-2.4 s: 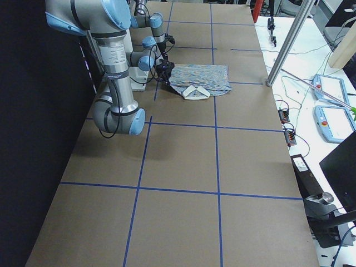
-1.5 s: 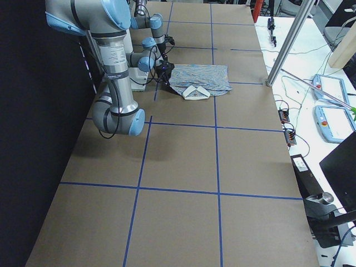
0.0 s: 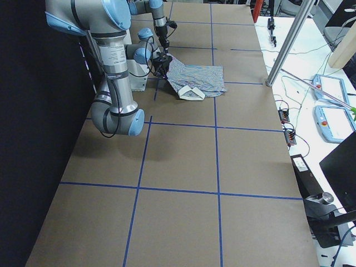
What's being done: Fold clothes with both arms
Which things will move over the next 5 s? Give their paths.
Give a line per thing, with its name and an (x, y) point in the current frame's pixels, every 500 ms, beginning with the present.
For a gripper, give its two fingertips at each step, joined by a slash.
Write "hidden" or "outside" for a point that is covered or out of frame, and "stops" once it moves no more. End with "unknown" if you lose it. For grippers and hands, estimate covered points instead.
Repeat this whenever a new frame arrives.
robot's left gripper: (167, 54)/(167, 54) (172, 47)/(172, 47) (192, 50)/(192, 50) (210, 59)/(210, 59) (218, 56)/(219, 58) (212, 44)/(213, 49) (215, 15)/(213, 20) outside outside outside outside
robot's right gripper: (167, 79)/(166, 80) (171, 74)/(171, 74) (192, 75)/(192, 75) (213, 86)/(213, 87) (234, 86)/(228, 95) (236, 95)/(230, 106) (238, 125)/(236, 140) (221, 154)/(223, 173) (202, 157)/(204, 176) (192, 155)/(194, 174) (184, 159)/(186, 177)

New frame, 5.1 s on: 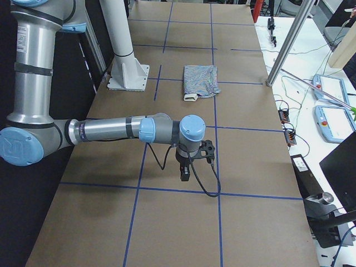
robot's right gripper: (181, 159)/(183, 178) (181, 157)/(182, 176) (184, 156)/(186, 175) (190, 156)/(193, 175) (193, 161)/(196, 180) (192, 161)/(195, 180) (190, 158)/(193, 177) (191, 155)/(194, 174) stops

